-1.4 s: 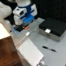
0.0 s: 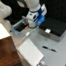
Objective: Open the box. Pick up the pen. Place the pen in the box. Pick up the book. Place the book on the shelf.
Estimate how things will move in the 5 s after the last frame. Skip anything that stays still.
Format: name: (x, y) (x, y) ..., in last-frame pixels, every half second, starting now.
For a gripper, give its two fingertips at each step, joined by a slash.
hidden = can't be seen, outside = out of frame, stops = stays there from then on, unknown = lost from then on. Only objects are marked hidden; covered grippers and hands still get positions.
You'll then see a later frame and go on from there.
black box lid: (54, 25) (54, 25) (54, 25) (54, 25) (54, 25) (54, 25) (54, 25) (54, 25) (54, 25) (54, 22) (55, 20)
gripper: (37, 26)/(43, 20) (42, 30)/(46, 23) (44, 33)/(48, 26) (45, 35)/(49, 27) (46, 35)/(50, 28) (46, 35)/(49, 28) (48, 33)/(49, 30) (48, 31)/(49, 30) (49, 29)/(49, 28) (50, 26)/(50, 25) (52, 22)/(52, 21)

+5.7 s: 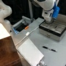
black box lid: (57, 16) (58, 15) (59, 14) (60, 13) (60, 13) stops
gripper: (54, 12)/(54, 12) (56, 8)/(56, 7) (58, 6)/(58, 6) (61, 4)/(61, 4) (62, 7)/(63, 2) (61, 9)/(64, 0) (59, 9)/(63, 0) (55, 14)/(59, 6) (50, 20)/(54, 13) (48, 27)/(52, 21) (45, 35)/(49, 29)

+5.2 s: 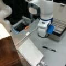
gripper: (45, 37)/(48, 31) (47, 42)/(48, 36) (49, 44)/(47, 37) (52, 47)/(49, 40) (54, 51)/(50, 44) (53, 52)/(50, 45) (53, 52)/(49, 45) (53, 52)/(49, 45) (52, 53)/(49, 46) (52, 51)/(50, 47) (51, 49)/(51, 49)

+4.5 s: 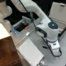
gripper: (52, 51)/(50, 47) (51, 49)/(51, 49) (51, 49)/(51, 49) (50, 47)/(50, 47) (50, 45)/(50, 45) (51, 45)/(49, 42) (51, 47)/(48, 40) (50, 49)/(47, 42) (50, 52)/(46, 45) (50, 52)/(47, 45) (50, 52)/(47, 46)

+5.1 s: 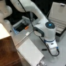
black pen: (49, 50) (49, 50) (49, 49) (49, 45) (48, 39) (47, 31) (49, 24) (52, 20) (54, 21) (55, 23) (56, 24)
gripper: (50, 52)/(47, 46) (50, 51)/(49, 48) (49, 50)/(49, 49) (49, 46)/(48, 45) (47, 41)/(47, 40) (48, 31)/(48, 30) (50, 25)/(50, 24) (52, 21)/(52, 20) (53, 21)/(54, 20) (55, 24)/(56, 23) (56, 25)/(57, 24)

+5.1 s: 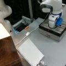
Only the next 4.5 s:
black pen: (56, 24) (56, 24) (55, 24) (55, 26) stops
gripper: (56, 25)/(56, 24) (56, 25)/(56, 24) (55, 25)/(55, 24) (53, 27)/(56, 23) (52, 26)/(56, 22) (49, 26)/(53, 21) (45, 28)/(49, 23) (42, 28)/(45, 24) (39, 31)/(42, 27) (37, 35)/(40, 34)

